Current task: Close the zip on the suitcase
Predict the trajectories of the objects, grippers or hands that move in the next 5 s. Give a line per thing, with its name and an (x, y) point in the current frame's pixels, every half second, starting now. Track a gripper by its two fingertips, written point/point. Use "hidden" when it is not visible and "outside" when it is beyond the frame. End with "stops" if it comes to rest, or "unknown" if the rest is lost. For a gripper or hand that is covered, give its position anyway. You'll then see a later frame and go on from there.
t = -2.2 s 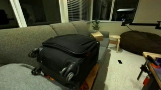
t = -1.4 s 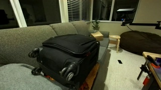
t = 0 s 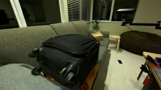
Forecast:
robot gripper: outside outside outside outside (113, 17)/(119, 17) (113, 19)/(119, 18) (113, 20)/(118, 20) (114, 22)/(120, 21) (115, 24)/(121, 23) (115, 27)/(121, 26) (115, 29)/(121, 28)

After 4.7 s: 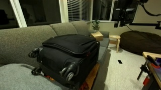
robot gripper: (115, 28)/(121, 27) (115, 30)/(120, 29) (115, 30)/(120, 30) (113, 31)/(119, 30) (112, 32)/(117, 30) (112, 33)/(116, 31) (112, 33)/(115, 32) (110, 36)/(114, 35) (108, 37)/(111, 37) (105, 38)/(109, 38) (103, 39)/(107, 38)

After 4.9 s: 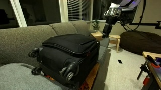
robot gripper: (103, 39)/(107, 38) (103, 39)/(106, 38) (102, 40)/(105, 39) (102, 41)/(104, 40) (102, 43)/(104, 41) (101, 43)/(103, 42) (99, 43)/(100, 42) (98, 43)/(99, 42) stops

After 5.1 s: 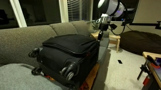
robot gripper: (98, 43)/(99, 43) (98, 44)/(99, 43) (99, 44)/(99, 44) (99, 45)/(100, 45) (99, 47)/(100, 46) (99, 48)/(100, 48) (99, 49)/(100, 48) (100, 48)/(101, 47) (100, 47)/(102, 46) stops

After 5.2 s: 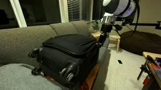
robot gripper: (99, 48)/(102, 46) (99, 46)/(102, 44) (98, 46)/(102, 45) (98, 47)/(101, 46) (97, 47)/(100, 46) (97, 46)/(99, 46) (97, 46)/(99, 45) (97, 45)/(98, 45) stops

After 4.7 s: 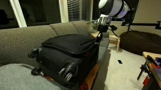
metal zipper pull: (96, 43) (96, 44) (96, 44) (95, 44) (95, 45) (94, 46) (92, 47) (92, 48) (91, 48) (90, 49) (90, 50)
robot gripper: (97, 45)/(97, 44) (96, 45)/(97, 45) (96, 45)/(97, 45) (96, 46)/(97, 46) (95, 47)/(96, 46) (95, 47)/(96, 47) (94, 49)/(94, 49) (93, 50)/(94, 49) (93, 51)/(94, 50) (92, 52)/(93, 51) (92, 52)/(92, 52)

